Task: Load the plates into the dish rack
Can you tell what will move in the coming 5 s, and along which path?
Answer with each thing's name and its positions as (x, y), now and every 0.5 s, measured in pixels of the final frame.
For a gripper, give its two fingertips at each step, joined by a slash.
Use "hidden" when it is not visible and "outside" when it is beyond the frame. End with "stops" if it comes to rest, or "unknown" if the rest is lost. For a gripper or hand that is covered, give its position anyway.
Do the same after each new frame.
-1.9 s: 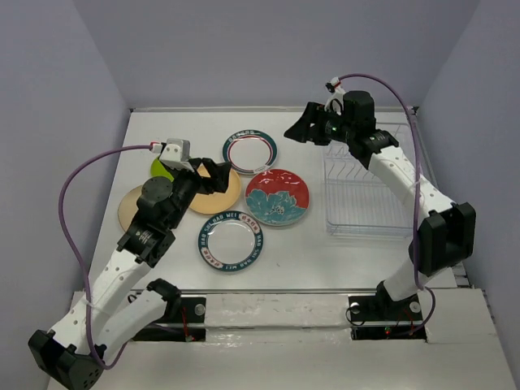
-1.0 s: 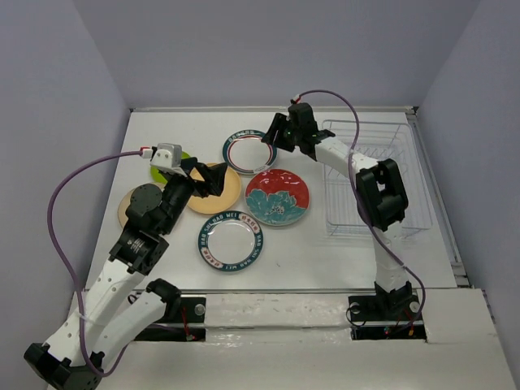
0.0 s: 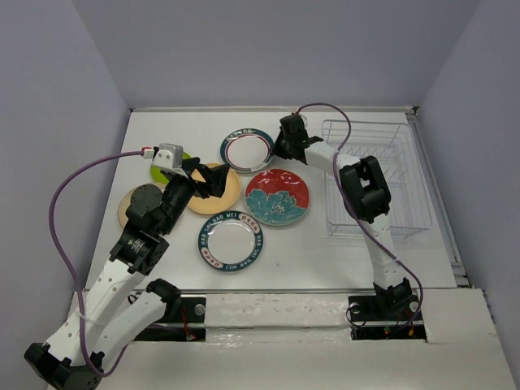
white plate with teal and red rim: (247, 150) (265, 127) (341, 84) hidden hidden (402, 153) stops
plain yellow-orange plate: (214, 188) (214, 188) (214, 188) (214, 188) (214, 188) (214, 188) (214, 188) (214, 188) (214, 188) (216, 188) (246, 131)
robot's left gripper: (199, 158)/(227, 164) (199, 157)/(227, 164) (199, 158)/(227, 165) (202, 165)/(228, 179) (203, 167)/(229, 183) (202, 167)/(228, 181) (202, 166)/(229, 178) (195, 165)/(225, 171) stops
robot's right gripper: (273, 152)/(273, 152) (286, 121)/(286, 121) (405, 88)/(405, 88) (436, 116)/(436, 116) (432, 130)/(432, 130) (423, 138)/(424, 138) (393, 108)/(412, 108) (251, 156)/(262, 152) (231, 177)/(241, 175) (236, 177)/(236, 177) (266, 129)/(266, 129)

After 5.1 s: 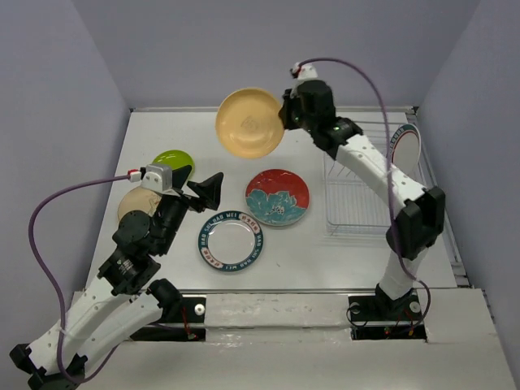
plain yellow-orange plate: (250, 123) (377, 116) (398, 135) (401, 143) (399, 148) (397, 153) (394, 154) stops
robot's left gripper: (193, 165)/(223, 172) (195, 166)/(223, 176) (191, 167)/(219, 177) (193, 168)/(221, 178) (192, 168)/(220, 179) (190, 169)/(218, 180) (191, 168)/(219, 179) (192, 167)/(221, 170) (183, 164)/(213, 163) stops
robot's right gripper: (282, 113)/(282, 113) (409, 101)/(409, 101) (425, 118)/(425, 118) (423, 126)/(423, 126) (428, 121)/(428, 121) (413, 131)/(413, 131) (397, 139)/(414, 128) (314, 129)/(332, 123) (255, 234)/(266, 231) (251, 242)/(258, 243) (253, 232)/(253, 232)

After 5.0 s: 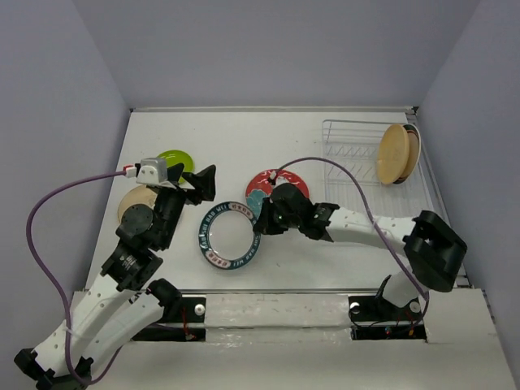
white plate with lettered teal rim: (230, 236) (370, 107) hidden hidden (374, 151) stops
red plate with teal flower: (277, 197) (277, 197) (277, 197) (277, 197) (277, 197) (277, 197) (277, 197) (277, 197) (277, 197) (282, 194) (264, 201)
robot's left gripper: (184, 163)/(215, 165) (185, 163)/(215, 166) (185, 163)/(215, 166) (191, 163)/(220, 166) (223, 173)/(250, 178) (233, 190)/(253, 189) (246, 199)/(260, 195) (242, 196)/(259, 191) (240, 203)/(254, 197) (254, 192)/(254, 192) (238, 195)/(238, 195)
robot's right gripper: (254, 228)/(254, 228) (389, 118)/(389, 118) (413, 125)/(413, 125) (397, 143)/(397, 143) (381, 153)/(392, 154) (365, 140)/(387, 144) (332, 163)/(348, 163) (325, 166)/(338, 165) (323, 167)/(336, 167) (317, 170)/(329, 170) (287, 178)/(304, 172)

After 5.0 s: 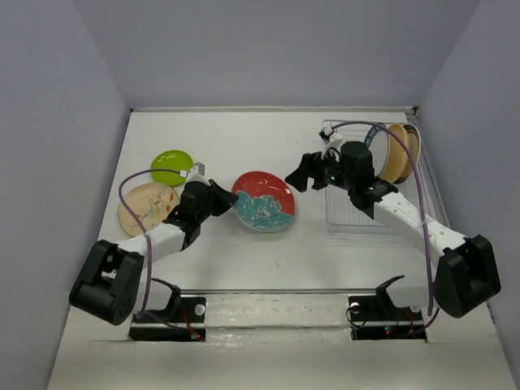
red plate with teal flower: (263, 202) (262, 198) (260, 195) (280, 185) (330, 160) (369, 141) (375, 143) (368, 149) stops
robot's left gripper: (236, 195)/(236, 195) (233, 187)/(233, 187) (231, 178)/(231, 178) (206, 158)/(227, 160) (196, 162)/(222, 164) (195, 161)/(221, 164) (197, 162)/(223, 164) (200, 163)/(225, 164) (194, 166)/(220, 164) (171, 156)/(192, 148) (140, 157)/(156, 148)
robot's right gripper: (286, 178)/(302, 172) (274, 179)/(289, 170) (276, 191)/(277, 191) (292, 167)/(292, 167) (372, 132)/(373, 132) (383, 136)/(384, 136) (390, 135)/(391, 135) (381, 147)/(382, 148) (366, 143)/(385, 147) (333, 138)/(356, 141) (319, 153)/(340, 152)

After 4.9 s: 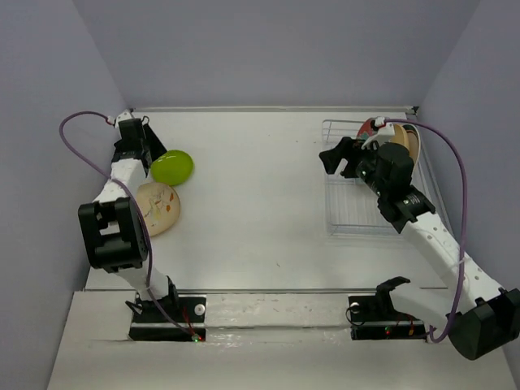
small lime green plate: (172, 167) (174, 163) (176, 158) (187, 147) (229, 147) (269, 151) (294, 135) (327, 131) (349, 145) (348, 156) (346, 158)
robot's left gripper: (143, 159)/(160, 149) (138, 173)/(151, 166) (152, 168)/(159, 165) (159, 154)/(159, 154) (215, 133)/(215, 133) (235, 157)/(235, 157) (215, 156)/(236, 157) (195, 158)/(221, 158) (193, 157)/(219, 158) (191, 160)/(217, 158) (152, 192)/(173, 176)
robot's right gripper: (320, 153)/(341, 153) (316, 153)/(336, 151) (312, 154)/(331, 152) (303, 160)/(320, 157) (274, 170)/(290, 164) (271, 163)/(283, 159) (281, 152)/(282, 152) (352, 130)/(352, 130) (370, 136)/(371, 136) (358, 147)/(361, 147) (338, 134)/(360, 134)

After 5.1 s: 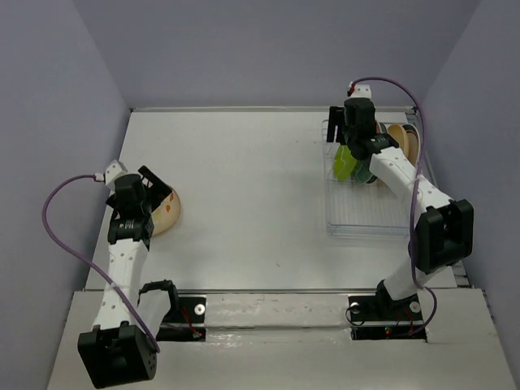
beige plate with bird pattern: (149, 210) (149, 210) (149, 210) (163, 195) (178, 188) (195, 186) (216, 185) (234, 178) (310, 133) (340, 138) (340, 149)
robot's left gripper: (141, 202)/(162, 184) (116, 239)/(131, 214) (130, 235)/(138, 212) (143, 208)/(143, 208) (159, 204)/(159, 204) (170, 198)/(170, 198) (191, 193)/(191, 193) (190, 180)/(198, 174) (217, 178)/(228, 177) (230, 182)/(244, 188) (225, 183)/(242, 189)
robot's right gripper: (335, 130)/(357, 131) (340, 123)/(361, 124) (336, 125)/(357, 125) (329, 127)/(347, 127) (279, 141)/(294, 137) (240, 164)/(254, 162) (230, 172)/(243, 171) (242, 172)/(243, 172) (325, 128)/(328, 128) (362, 127)/(365, 127) (352, 139)/(354, 139)

